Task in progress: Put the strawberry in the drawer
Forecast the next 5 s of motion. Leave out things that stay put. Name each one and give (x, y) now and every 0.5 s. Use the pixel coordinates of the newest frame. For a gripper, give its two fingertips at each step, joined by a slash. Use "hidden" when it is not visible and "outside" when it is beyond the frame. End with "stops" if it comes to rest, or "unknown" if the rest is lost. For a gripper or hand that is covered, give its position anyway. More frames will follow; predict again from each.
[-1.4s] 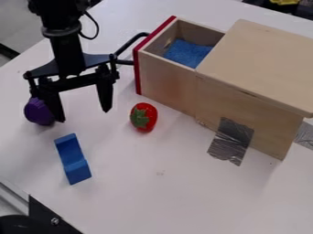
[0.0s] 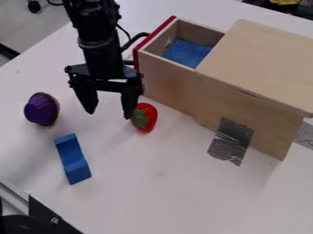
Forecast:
red toy strawberry: (144, 117) (144, 117) (144, 117) (144, 117) (144, 118) (145, 118) (143, 108) (141, 94) (147, 65) (155, 41) (162, 48)
black robot gripper: (91, 113)/(129, 118) (106, 114)/(142, 120) (121, 113)/(157, 121) (125, 110)/(159, 119) (126, 116)/(159, 126) (126, 123)/(155, 131) (125, 115)/(154, 122) (123, 105)/(154, 110) (129, 77)/(160, 80) (137, 52)/(168, 54) (147, 57)/(177, 61)

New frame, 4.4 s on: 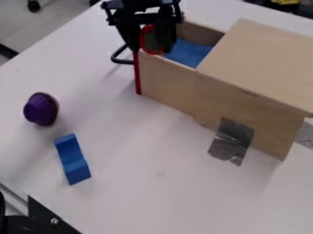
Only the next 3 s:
red toy strawberry: (154, 39) (161, 47) (170, 53) (183, 57) (186, 59) stops
black robot gripper: (135, 51)/(166, 53) (145, 56)/(175, 59) (154, 57)/(185, 62) (162, 53)/(195, 58) (145, 48)/(182, 51) (122, 45)/(163, 48) (107, 49)/(149, 56)

